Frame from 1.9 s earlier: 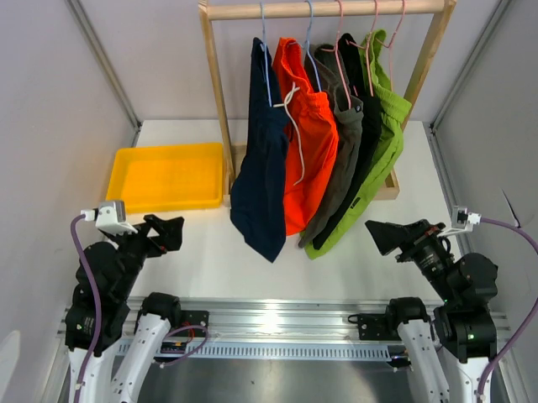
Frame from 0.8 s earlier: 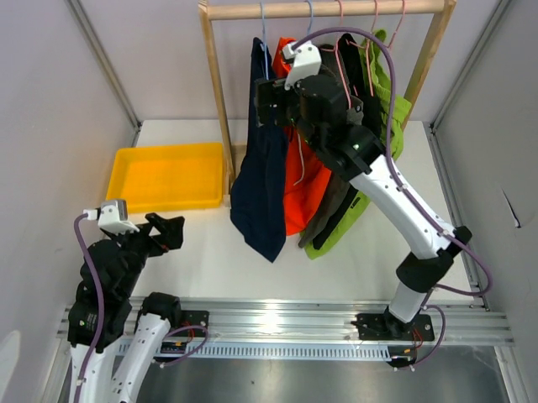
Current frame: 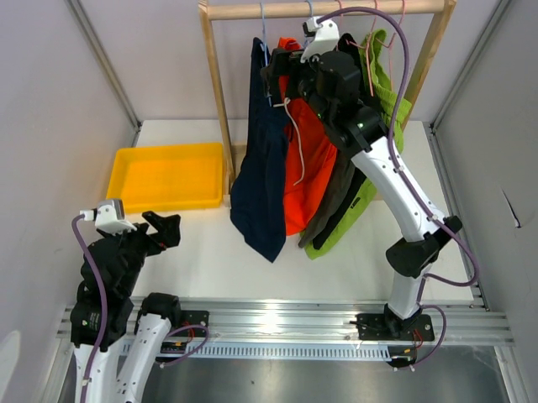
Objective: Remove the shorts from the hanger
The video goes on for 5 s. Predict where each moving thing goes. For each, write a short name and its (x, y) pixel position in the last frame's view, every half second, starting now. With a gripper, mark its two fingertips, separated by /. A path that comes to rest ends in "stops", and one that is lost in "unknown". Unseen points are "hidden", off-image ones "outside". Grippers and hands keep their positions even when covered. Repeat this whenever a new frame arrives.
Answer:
navy shorts: (261, 164) (261, 164) (263, 164) (266, 164) (274, 164) (277, 164) (277, 164) (275, 173) (252, 184) (194, 169) (136, 175)
blue wire hanger: (266, 65) (266, 66) (268, 67) (274, 66) (285, 67) (290, 68) (289, 83) (291, 106) (307, 145) (304, 104) (292, 115)
robot's left gripper: (148, 223)/(177, 215) (148, 223)/(177, 215) (148, 223)/(177, 215) (166, 174)/(197, 170) (265, 165)/(295, 182) (291, 168)/(306, 175) (297, 199)/(297, 199) (289, 232)/(289, 232) (238, 153)/(238, 153) (146, 106)/(146, 106) (99, 49)/(99, 49)
robot's right gripper: (262, 71)/(297, 67) (247, 74)/(276, 69) (260, 81)/(260, 81) (266, 76)/(266, 76) (281, 76)/(282, 76) (283, 83)/(283, 83) (282, 85)/(283, 85) (284, 102)/(285, 102) (300, 146)/(301, 146) (298, 99)/(298, 99) (285, 112)/(285, 112)

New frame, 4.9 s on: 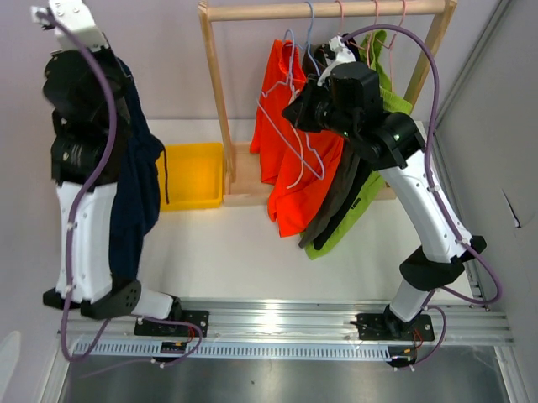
navy shorts: (134, 178) (145, 150) (162, 173) (165, 184) stops
orange shorts: (296, 141) (296, 141) (296, 141) (296, 141) (296, 141) (296, 141) (296, 141) (296, 141) (296, 141) (291, 144) (285, 147)
blue wire hanger: (292, 115) (291, 118) (287, 120) (274, 105) (264, 83) (270, 77) (263, 77) (264, 79) (266, 77) (270, 77) (268, 86)
blue wire hanger: (309, 71) (309, 71) (309, 71) (309, 71) (309, 71) (309, 71) (309, 71) (309, 71) (309, 71) (309, 71) (299, 78)
yellow plastic tray: (166, 177) (169, 167) stops
robot's left gripper: (96, 49)/(96, 49) (124, 49)/(124, 49) (151, 118)/(151, 118) (146, 139)/(172, 127) (155, 167)/(183, 154) (166, 163)/(198, 154) (170, 184)/(201, 177) (174, 198)/(205, 193) (175, 198)/(205, 192) (182, 196)/(204, 193) (256, 182)/(284, 199)
robot's right gripper: (285, 112)/(285, 112) (283, 119)/(283, 119) (277, 121)/(277, 121) (265, 111)/(265, 111) (256, 75)/(256, 75) (243, 85)/(271, 87) (309, 51)/(345, 56) (301, 67)/(328, 70) (299, 70)/(323, 74) (306, 75)/(306, 75) (293, 83)/(293, 83)

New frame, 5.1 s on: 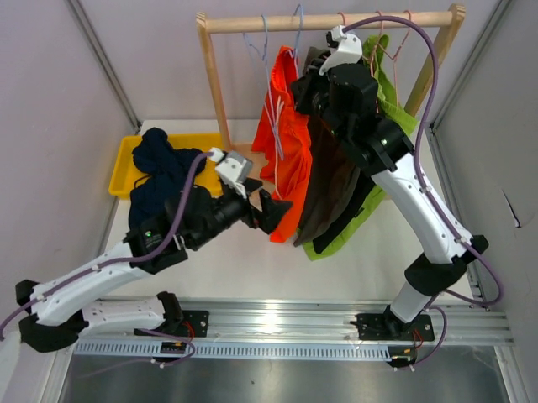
orange shorts: (284, 147) (287, 163) (291, 161) (293, 170) (291, 186) (267, 186) (251, 186) (259, 194) (248, 204) (192, 200) (174, 156)
olive gray shorts: (328, 151) (328, 151) (328, 151) (328, 151) (328, 151) (326, 151) (324, 154) (326, 162) (322, 155) stops
black shorts: (351, 149) (351, 149) (351, 149) (351, 149) (351, 149) (351, 149) (351, 152) (353, 161) (350, 155) stops
blue wire hanger: (267, 87) (263, 87) (263, 87) (263, 86) (264, 86) (252, 86) (246, 86) (258, 86) (260, 92) (255, 92) (265, 92)
blue wire hanger: (298, 79) (301, 84) (308, 85) (321, 90) (325, 116) (319, 101) (313, 92) (310, 115) (308, 95) (298, 91) (308, 94)
pink wire hanger: (340, 82) (340, 80) (340, 80) (340, 80) (340, 80) (340, 80) (341, 86) (345, 103) (341, 88) stops
pink wire hanger: (369, 78) (368, 76) (368, 76) (368, 76) (368, 76) (368, 76) (370, 81) (374, 97) (370, 83) stops
robot's left gripper: (262, 183)/(290, 202) (297, 190)/(323, 211) (315, 195)/(315, 195) (307, 251)/(307, 251) (297, 216)/(297, 216) (261, 194)/(261, 194) (224, 203)/(224, 203) (250, 171)/(250, 171) (213, 193)/(213, 193) (153, 166)/(153, 166) (108, 82)/(108, 82)
robot's right gripper: (293, 84)/(294, 84) (296, 92)/(296, 92) (301, 93)/(301, 94) (320, 84)/(320, 84) (318, 99)/(318, 99) (324, 76)/(324, 76) (309, 89)/(309, 89) (304, 121)/(304, 121) (300, 90)/(301, 90) (286, 101)/(316, 111) (317, 107)/(349, 115)

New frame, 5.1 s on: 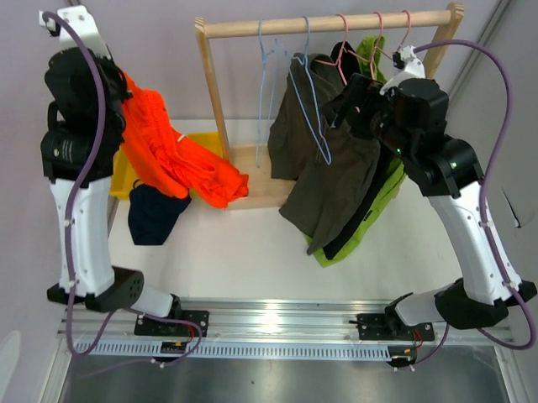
orange shorts: (172, 151) (181, 163) stops
olive gray shorts: (322, 154) (322, 154) (322, 154) (320, 154) (318, 156) (318, 156) (318, 156) (318, 141) (328, 136) (327, 138) (332, 160)
blue wire hanger: (309, 94) (308, 91) (309, 94) (308, 91) (308, 92) (300, 92) (306, 92) (302, 92) (301, 92) (299, 92) (305, 92)
pink wire hanger: (340, 86) (340, 86) (340, 86) (340, 86) (336, 84) (336, 84) (336, 82) (330, 77) (344, 81) (343, 85) (354, 96)
robot's left gripper: (102, 72)/(102, 72) (131, 96)/(160, 88) (132, 145)/(163, 135) (133, 170)/(166, 159) (143, 174)/(175, 165) (151, 177)/(182, 169) (198, 168)/(230, 173) (309, 183)/(329, 212) (339, 186)/(362, 214) (344, 185)/(346, 186) (350, 233)/(350, 233)
robot's right gripper: (322, 107)/(354, 116) (340, 107)/(374, 113) (321, 87)/(356, 90) (323, 90)/(342, 92) (329, 95)/(333, 96) (335, 86)/(335, 87) (333, 85)/(334, 85) (329, 77)/(329, 77) (343, 79)/(343, 79) (338, 89)/(339, 89) (349, 83)/(349, 83)

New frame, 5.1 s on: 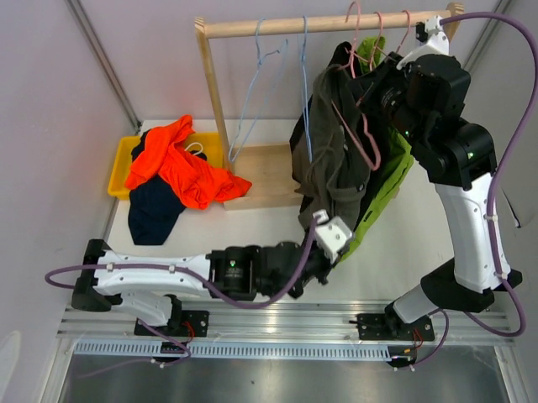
olive gray shorts: (333, 163) (326, 189) (309, 222) (248, 223) (205, 183) (176, 156) (176, 161) (180, 170) stops
blue wire hanger: (257, 92) (260, 92) (260, 92) (262, 91) (265, 92) (262, 92) (264, 92) stops
pink wire hanger: (356, 97) (358, 116) (380, 119) (347, 83) (341, 87) (336, 89) (339, 90) (341, 91) (344, 93) (335, 89) (338, 91)
pink wire hanger: (369, 81) (369, 81) (369, 81) (369, 81) (369, 81) (369, 81) (369, 81) (369, 81) (369, 80) (370, 79) (374, 69)
robot's left gripper: (348, 248)/(348, 248) (339, 243)/(339, 243) (328, 218)/(328, 218) (214, 213)/(214, 213) (154, 143)/(154, 143) (122, 72)/(122, 72) (133, 122)/(163, 112) (123, 135)/(157, 122) (146, 171)/(178, 162) (154, 171)/(185, 164) (224, 167)/(255, 178)
robot's right gripper: (352, 82)/(352, 82) (356, 101)/(356, 102) (382, 99)/(382, 100) (344, 74)/(345, 74) (340, 87)/(357, 95) (341, 111)/(370, 123) (379, 93)/(411, 106) (369, 80)/(400, 91) (363, 79)/(383, 86) (365, 87)/(365, 87) (373, 74)/(373, 74)

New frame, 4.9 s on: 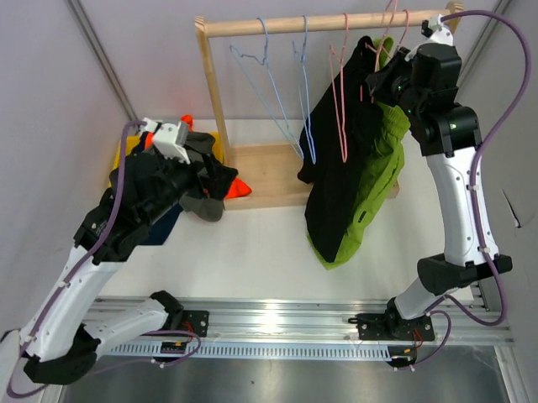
black shorts: (340, 149) (346, 156) (341, 176) (345, 172) (339, 189) (332, 204) (284, 216) (242, 222) (226, 204) (204, 189) (181, 170)
blue wire hanger: (267, 91) (267, 91) (267, 91) (267, 91) (267, 91) (267, 91) (267, 89) (267, 86) (266, 80) stops
blue wire hanger: (305, 92) (303, 91) (304, 91) (304, 91) (303, 91) (303, 91) (303, 89) (303, 86) (301, 80) stops
pink wire hanger: (340, 91) (334, 91) (340, 91) (340, 91) (337, 90) (340, 91) (340, 87) (339, 84) (338, 79) stops
pink wire hanger: (374, 69) (373, 73) (374, 92) (378, 92) (380, 111) (387, 132) (379, 109) (372, 89) (373, 80) (368, 76) (358, 78)
robot's left gripper: (204, 164)/(235, 170) (320, 201)/(344, 227) (361, 193)/(380, 214) (370, 211)/(370, 211) (347, 264)/(347, 264) (355, 218)/(355, 218) (327, 234)/(327, 234) (194, 201)/(194, 201) (182, 174)/(182, 174) (153, 141)/(153, 141) (114, 81)/(114, 81)
robot's right gripper: (370, 79)/(371, 79) (370, 94)/(370, 94) (369, 109)/(370, 110) (374, 107)/(375, 107) (383, 104)/(383, 104) (390, 125)/(390, 126) (404, 115)/(404, 115) (375, 81)/(375, 81) (377, 65)/(377, 65) (364, 69)/(364, 69) (358, 84)/(364, 86)

